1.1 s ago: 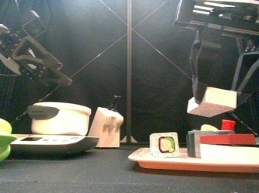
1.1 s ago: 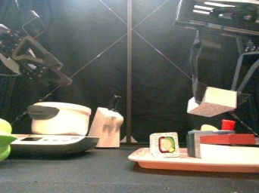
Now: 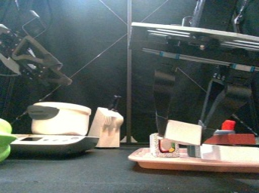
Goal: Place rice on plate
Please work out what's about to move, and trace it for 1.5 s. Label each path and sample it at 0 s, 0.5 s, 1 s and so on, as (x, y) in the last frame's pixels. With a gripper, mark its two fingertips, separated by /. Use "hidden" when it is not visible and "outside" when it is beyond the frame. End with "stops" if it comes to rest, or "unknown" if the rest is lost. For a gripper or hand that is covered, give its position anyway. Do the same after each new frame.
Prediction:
white speckled rice block: (183, 134) (181, 135) (178, 137) (175, 140)
right gripper: (161, 137)/(200, 143) (161, 138)/(199, 144) (158, 137)/(197, 144) (156, 135)/(195, 143)

